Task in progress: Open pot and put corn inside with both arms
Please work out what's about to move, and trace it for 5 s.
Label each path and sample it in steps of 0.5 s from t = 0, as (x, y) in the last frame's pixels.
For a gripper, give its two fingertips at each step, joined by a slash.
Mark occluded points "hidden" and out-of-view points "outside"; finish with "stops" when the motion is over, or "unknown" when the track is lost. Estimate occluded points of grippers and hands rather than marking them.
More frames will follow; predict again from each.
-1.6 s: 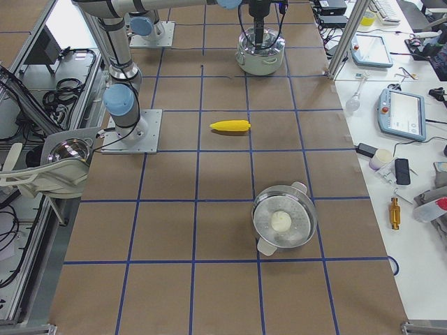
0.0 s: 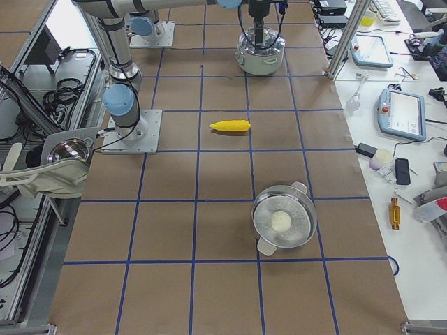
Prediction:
glass pot lid: (261, 39) (261, 39) (261, 39) (261, 39) (261, 39) (261, 39) (261, 38) (262, 37) (262, 32) (262, 21) (263, 11)
robot's left gripper: outside outside (263, 0)/(265, 9) (265, 17)/(268, 26) (266, 27)/(269, 36) (264, 32)/(266, 39) (263, 34)/(265, 40) (262, 35)/(264, 40) (263, 26)/(265, 31) (266, 8)/(268, 13) outside/(265, 2)

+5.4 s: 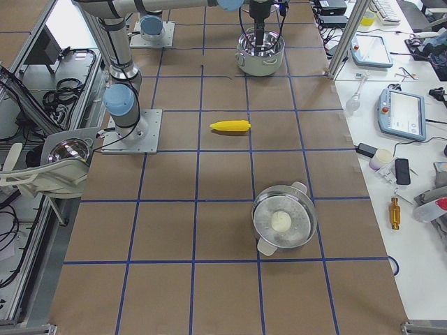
yellow corn cob: (230, 126) (230, 126) (230, 126) (230, 126) (230, 126) (230, 126) (230, 125) (230, 125) (242, 117) (261, 90) (271, 67)
glass pot lid: (263, 6) (262, 7) hidden (255, 17) (249, 19) (245, 21) stops
robot's left gripper: outside/(260, 1) (259, 3)/(259, 7) (259, 12)/(259, 16) (256, 11)/(257, 15) (248, 16)/(248, 19) (247, 16)/(248, 20) (249, 9)/(250, 15) outside/(249, 3) outside outside outside
robot's right gripper: (258, 38)/(259, 51) (260, 43)/(260, 57) (265, 67)/(264, 82) (260, 96)/(260, 110) (245, 110)/(246, 123) (237, 117)/(238, 129) (234, 121)/(234, 131) (234, 124)/(234, 131) (246, 118)/(247, 123) (270, 91)/(272, 96) (275, 60)/(276, 66)

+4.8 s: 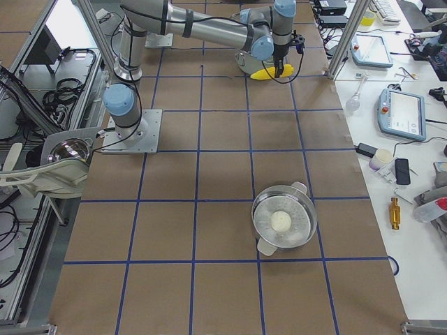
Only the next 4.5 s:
yellow corn cob: (272, 73) (270, 57) (267, 42) (264, 43) (261, 49) stops
robot's right gripper: (276, 72)/(277, 77) (272, 42)/(272, 48) (268, 37)/(268, 43) (265, 35)/(266, 46) (266, 32)/(266, 46) (262, 35)/(262, 47) (253, 39)/(255, 51) stops

